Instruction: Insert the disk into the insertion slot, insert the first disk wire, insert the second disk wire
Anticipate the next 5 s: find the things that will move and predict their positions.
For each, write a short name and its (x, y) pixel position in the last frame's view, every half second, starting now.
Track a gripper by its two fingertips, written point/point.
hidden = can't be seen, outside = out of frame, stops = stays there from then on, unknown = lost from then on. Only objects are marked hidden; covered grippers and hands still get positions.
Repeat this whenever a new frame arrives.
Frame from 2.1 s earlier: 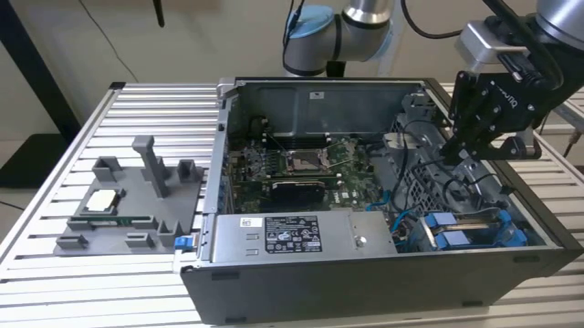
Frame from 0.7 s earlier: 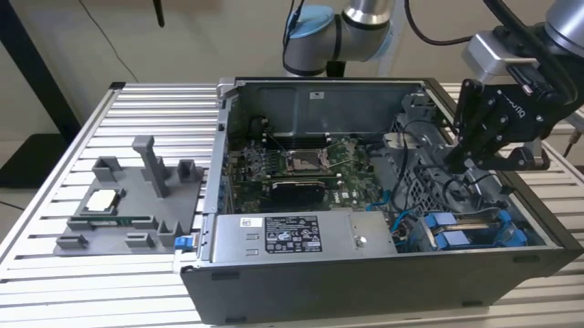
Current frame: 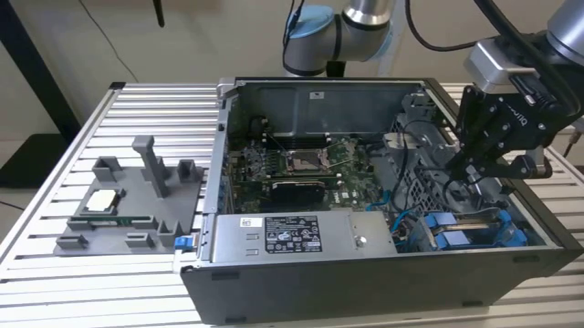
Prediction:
gripper: (453, 169)/(456, 175) (454, 174)/(457, 180) (456, 179)/(459, 185) (457, 184)/(461, 190) (459, 187)/(462, 193) (463, 192)/(466, 198) (466, 198)/(470, 204) stops

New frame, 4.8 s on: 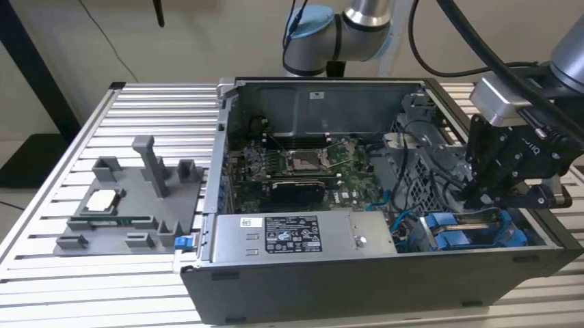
gripper: (467, 198)/(471, 204) (467, 198)/(471, 204) (468, 198)/(471, 204) (469, 200)/(473, 206) (473, 202)/(477, 208) (477, 203)/(481, 209) stops

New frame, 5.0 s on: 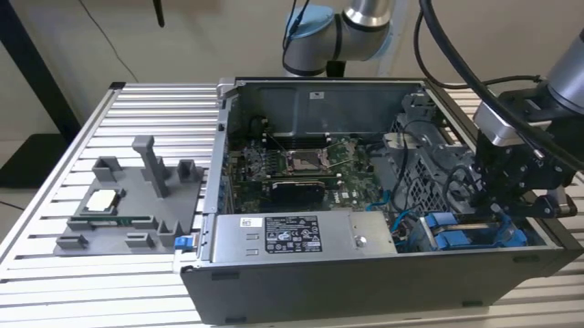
gripper: (478, 206)/(482, 212) (477, 208)/(481, 214) (476, 209)/(480, 215) (477, 203)/(485, 214) (482, 198)/(490, 208) (484, 196)/(492, 207) (486, 194)/(494, 205) (486, 194)/(494, 205) (489, 194)/(497, 205) (493, 194)/(502, 205) (498, 194)/(506, 204)

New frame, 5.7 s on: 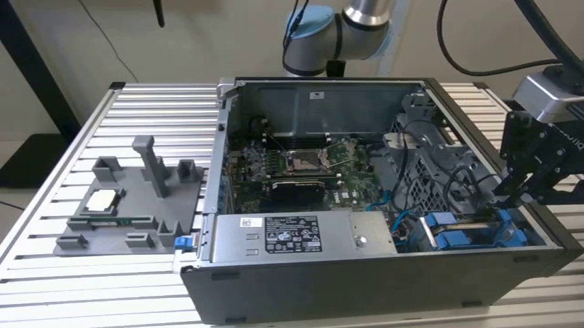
gripper: (502, 193)/(510, 204) (502, 193)/(510, 204) (501, 192)/(509, 203) (499, 190)/(508, 200) (499, 189)/(507, 200) (499, 188)/(507, 199) (501, 184)/(509, 195) (503, 182)/(511, 193) (507, 181)/(515, 192) (512, 181)/(521, 191) (516, 180)/(525, 191)

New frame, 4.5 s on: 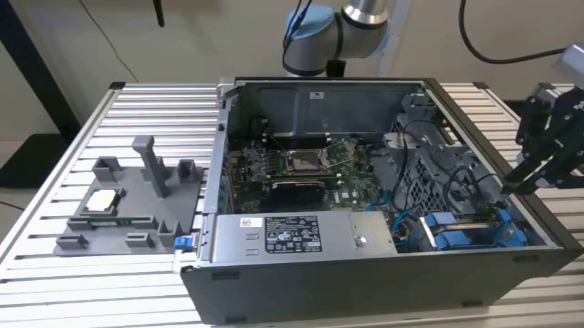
gripper: (512, 181)/(521, 191) (516, 180)/(525, 191) (516, 180)/(525, 191) (514, 182)/(522, 193) (511, 183)/(519, 194) (509, 182)/(517, 193) (508, 182)/(516, 192) (507, 180)/(514, 191) (506, 180)/(513, 190) (504, 180)/(511, 190) (502, 177)/(508, 188)

